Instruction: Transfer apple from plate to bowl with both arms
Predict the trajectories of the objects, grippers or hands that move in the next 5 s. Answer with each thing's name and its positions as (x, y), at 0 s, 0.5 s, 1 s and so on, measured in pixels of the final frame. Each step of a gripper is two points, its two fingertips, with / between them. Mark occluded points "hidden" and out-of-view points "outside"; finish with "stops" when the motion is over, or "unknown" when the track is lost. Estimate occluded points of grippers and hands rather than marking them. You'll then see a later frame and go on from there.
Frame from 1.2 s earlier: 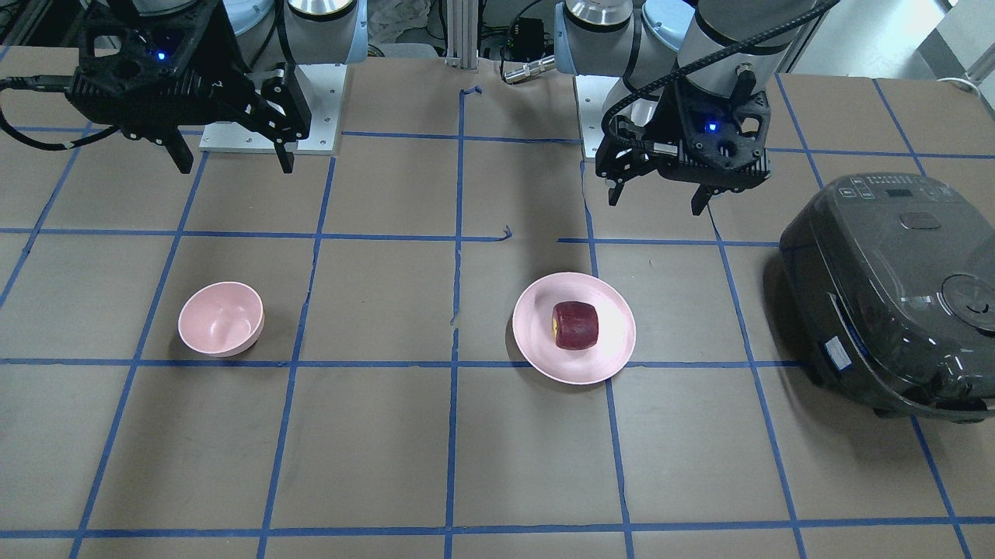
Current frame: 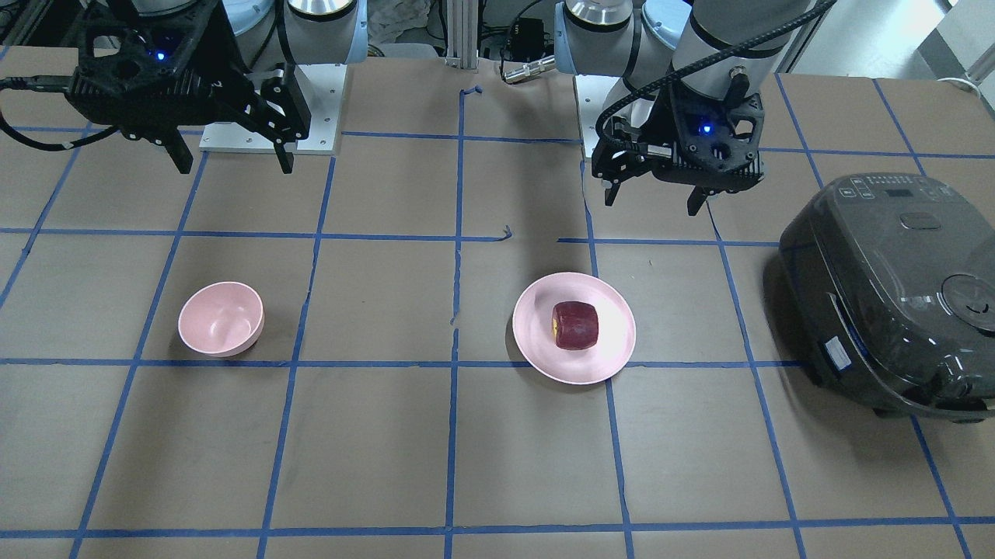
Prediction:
small pink bowl: (221, 318) (221, 318) (221, 318) (221, 318) (221, 318) (221, 318) (221, 318) (221, 318) (228, 322) (237, 328) (263, 330)
robot's left gripper: (687, 211)/(611, 203) (684, 211)/(609, 203) (685, 214)/(610, 206) (681, 220)/(607, 212) (650, 288)/(586, 282) (620, 323)/(564, 317) (604, 329)/(550, 323) (598, 330)/(544, 323) (595, 329)/(547, 323) (599, 327)/(547, 314) (605, 324)/(554, 312)
robot's right gripper: (285, 167)/(193, 168) (285, 167)/(193, 168) (280, 170)/(188, 169) (273, 171)/(180, 169) (256, 184)/(164, 181) (189, 256)/(113, 252) (193, 294)/(131, 292) (208, 308)/(160, 305) (201, 315)/(178, 314) (185, 324)/(182, 324) (263, 332)/(260, 332)

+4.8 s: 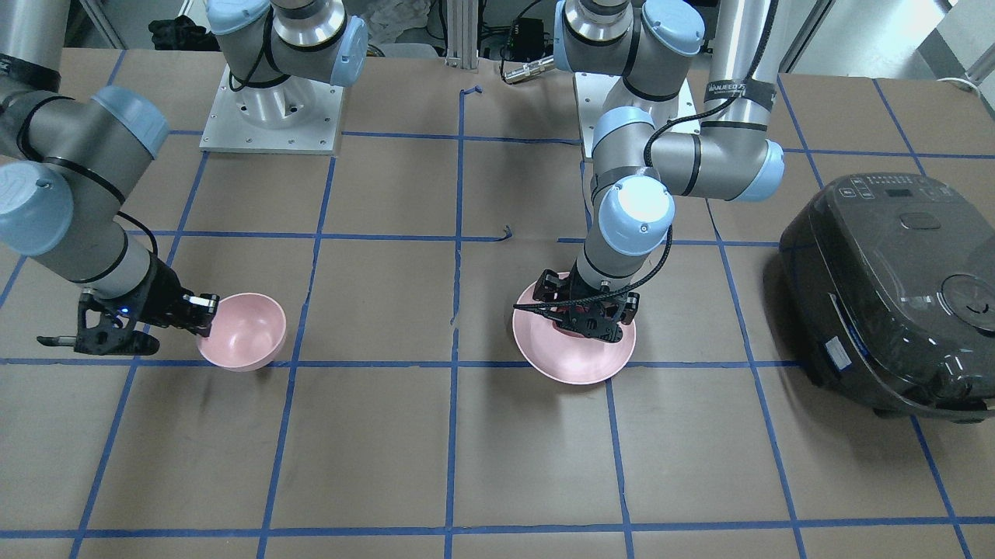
dark red apple: hidden hidden hidden (526, 266) (475, 284) (424, 303) (383, 318) (379, 323) (374, 328) stops
small pink bowl: (242, 331) (288, 329) (333, 326) (373, 325) stops
robot's left gripper: (602, 325)/(550, 312) (600, 322)/(562, 313) (598, 308)/(558, 299) (548, 265)/(504, 257) (489, 260)/(445, 255) (438, 293)/(395, 291) (404, 318)/(361, 318) (396, 327)/(355, 328) (407, 324)/(349, 324) (441, 326)/(381, 319) (562, 296)/(496, 284)
robot's right gripper: (209, 330)/(207, 330) (318, 323)/(316, 323) (342, 320)/(334, 320) (329, 311)/(273, 310) (292, 233)/(213, 231) (290, 179)/(203, 178) stops

